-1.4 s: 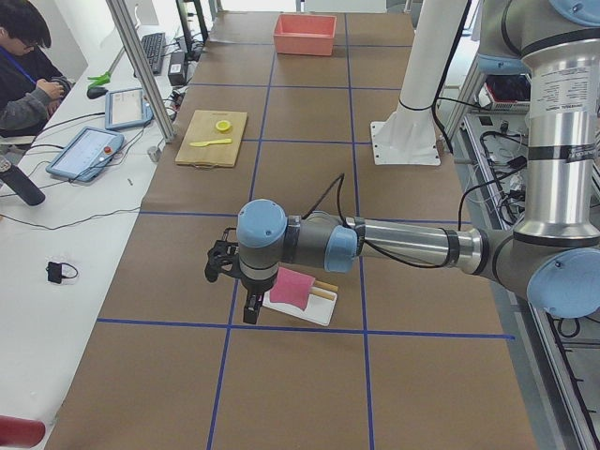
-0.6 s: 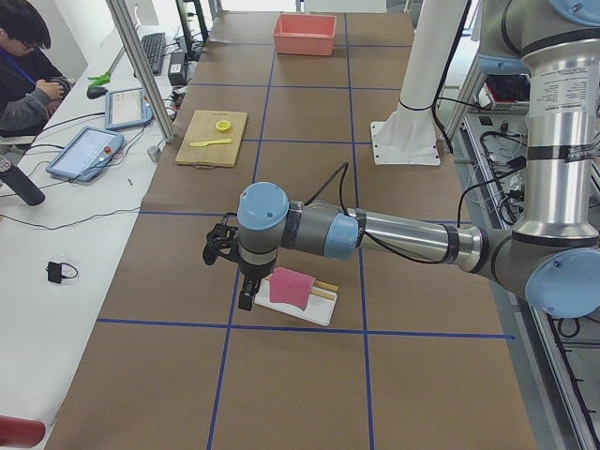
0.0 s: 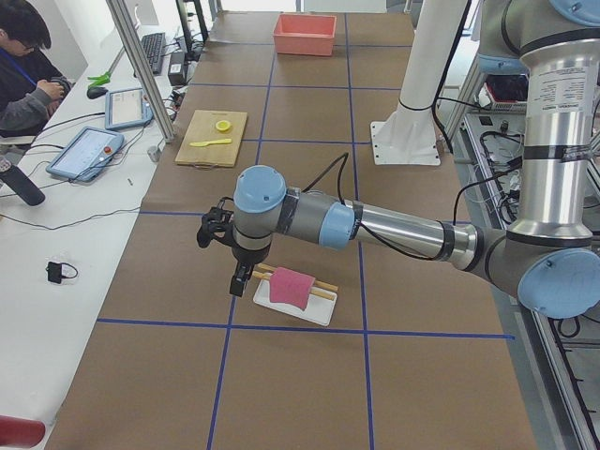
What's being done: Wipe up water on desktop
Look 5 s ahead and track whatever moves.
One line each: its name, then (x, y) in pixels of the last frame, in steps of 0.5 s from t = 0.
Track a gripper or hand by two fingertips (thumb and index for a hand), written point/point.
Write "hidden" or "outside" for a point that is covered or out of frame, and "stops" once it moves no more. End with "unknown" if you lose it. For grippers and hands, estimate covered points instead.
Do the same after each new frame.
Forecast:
pink cloth: (292, 288) (292, 288) (292, 288) (292, 288) (292, 288) (292, 288) (292, 288) (289, 283) (274, 260) (260, 238) (247, 213)
human hand on the left: (56, 83)/(63, 90) (57, 84)/(64, 90) (58, 84)/(64, 91) (58, 85)/(64, 92) (57, 87)/(63, 93) (57, 89)/(62, 95) (56, 88)/(62, 94) (55, 85)/(61, 91) (48, 80)/(54, 86) (40, 76)/(47, 81) (36, 74)/(42, 79)
human hand on the right: (53, 99)/(49, 107) (54, 99)/(50, 107) (55, 99)/(50, 107) (54, 97)/(50, 104) (52, 93)/(48, 99) (50, 89)/(47, 94) (49, 86)/(45, 91) (47, 83)/(42, 88) (37, 78)/(33, 84) (27, 72)/(24, 80) (18, 64)/(15, 72)
robot's left gripper: (239, 292)/(252, 260) (226, 288)/(243, 258) (224, 284)/(241, 254) (258, 287)/(270, 258) (270, 287)/(280, 261) (274, 287)/(280, 271) (275, 283)/(278, 275) (276, 282)/(278, 278) (277, 273)/(277, 272) (257, 243)/(257, 242) (235, 201)/(235, 201)
robot's right gripper: outside outside outside outside outside outside outside outside outside outside (285, 12)/(282, 6)

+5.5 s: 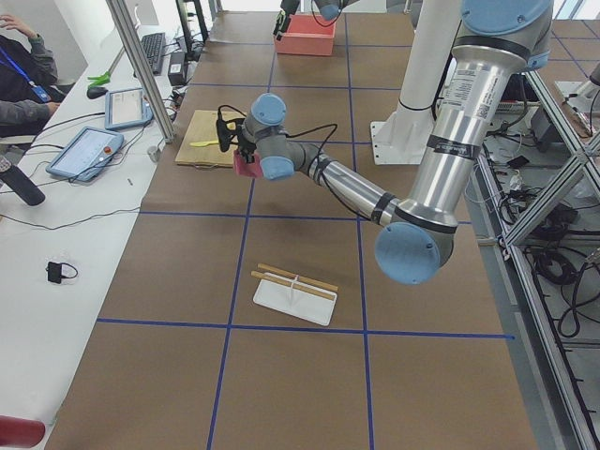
pink cloth: (248, 164) (260, 139) (271, 113) (281, 91) (287, 89) (293, 86) (294, 86) (294, 85) (294, 85) (291, 83) (286, 82)
robot's left gripper: (240, 152)/(240, 151) (252, 114)/(252, 113) (265, 91)/(265, 90) (277, 81)/(277, 81) (286, 75)/(286, 75) (290, 78)/(289, 78) (290, 79)/(290, 78) (292, 76)/(291, 75) (291, 77)/(291, 76) (291, 96)/(286, 88) (282, 130)/(274, 108)
robot's right gripper: (277, 43)/(274, 37) (283, 68)/(276, 62) (297, 91)/(288, 82) (298, 97)/(289, 84) (299, 99)/(290, 86) (297, 98)/(291, 89) (297, 98)/(292, 90) (297, 99)/(293, 92) (295, 97)/(294, 95) (294, 94)/(293, 94) (285, 88)/(285, 87)

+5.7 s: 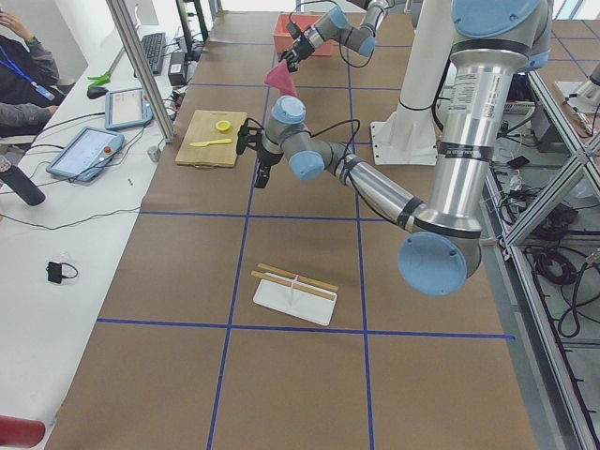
pink cloth: (280, 80) (284, 80) (287, 80) (284, 80) (279, 81) (274, 88) (270, 97) (274, 109) (277, 120) (289, 112) (303, 99)
robot's left gripper: (256, 188)/(260, 166) (220, 253)/(237, 232) (213, 331)/(231, 299) (220, 349)/(235, 314) (225, 354)/(239, 317) (225, 353)/(238, 317) (223, 352)/(237, 315) stops
robot's right gripper: (272, 76)/(272, 76) (274, 75)/(274, 75) (282, 71)/(282, 70) (279, 73)/(279, 72) (277, 64)/(276, 63) (267, 67)/(267, 67) (268, 86)/(269, 86) (274, 108)/(274, 107) (283, 113)/(283, 112) (303, 96)/(303, 95) (312, 80)/(312, 80)

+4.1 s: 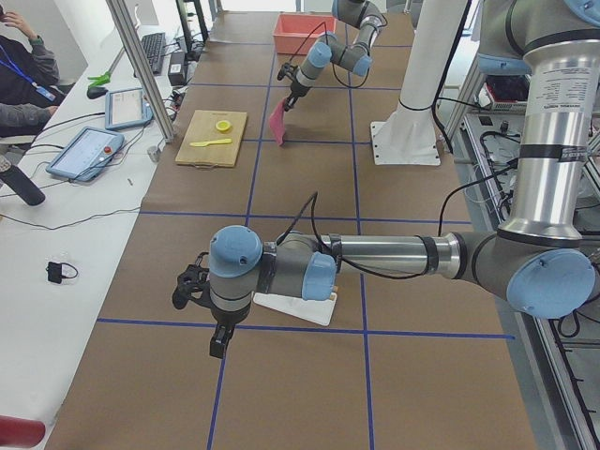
pink cloth: (277, 123) (292, 110) (306, 96) (306, 101) (301, 112) (300, 123) (301, 125) (297, 105) (293, 89) (293, 106) (292, 123)
robot's left gripper: (221, 350)/(236, 314) (221, 348)/(235, 312) (220, 348)/(234, 312) (220, 348)/(234, 312) (220, 348)/(235, 312) (221, 348)/(235, 312) (222, 349)/(235, 312) (233, 352)/(240, 315) (257, 346)/(262, 311) stops
robot's right gripper: (287, 110)/(287, 110) (305, 92)/(305, 92) (313, 78)/(313, 77) (305, 72)/(306, 72) (295, 93)/(295, 93) (304, 118)/(304, 118) (306, 114)/(306, 114) (299, 88)/(299, 88) (295, 74)/(295, 74) (299, 97)/(299, 96) (298, 122)/(298, 121)

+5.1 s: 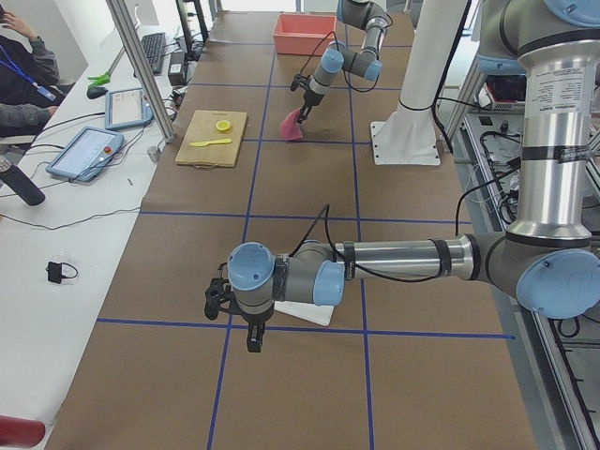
pink cloth: (292, 127) (290, 106) (287, 81) (280, 44) (294, 26) (309, 15) (318, 24) (322, 29) stops
human hand on the left: (54, 106)/(61, 108) (54, 106)/(61, 108) (54, 106)/(61, 108) (54, 106)/(61, 108) (54, 106)/(61, 108) (54, 106)/(61, 108) (54, 106)/(61, 108) (54, 106)/(61, 108) (55, 98)/(62, 101) (60, 81)/(66, 86) (72, 76)/(79, 80)
human hand on the right: (4, 23)/(1, 14) (4, 23)/(1, 14) (4, 24)/(1, 15) (4, 25)/(1, 17) (4, 23)/(1, 15) (4, 23)/(1, 15) (4, 28)/(1, 20) (5, 31)/(1, 22) (7, 29)/(3, 22) (13, 30)/(9, 23) (28, 39)/(27, 32)
robot's right gripper: (298, 124)/(298, 123) (298, 113)/(298, 113) (294, 70)/(294, 70) (286, 36)/(287, 36) (295, 11)/(295, 11) (315, 3)/(314, 3) (325, 9)/(323, 6) (325, 10)/(320, 2) (313, 4)/outside (322, 5)/outside (326, 8)/outside

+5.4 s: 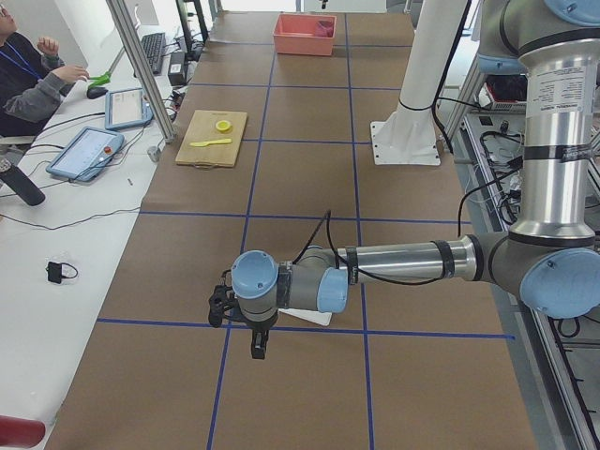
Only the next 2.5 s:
human hand on the left: (81, 72)/(89, 76) (86, 74)/(95, 77) (91, 75)/(100, 79) (96, 76)/(105, 80) stops
human hand on the right: (39, 45)/(41, 38) (40, 38)/(39, 29) (40, 32)/(37, 19) (40, 27)/(35, 12) (41, 29)/(36, 18) (41, 31)/(37, 22)
robot's right gripper: (322, 9)/(320, 1) (313, 6)/outside stops

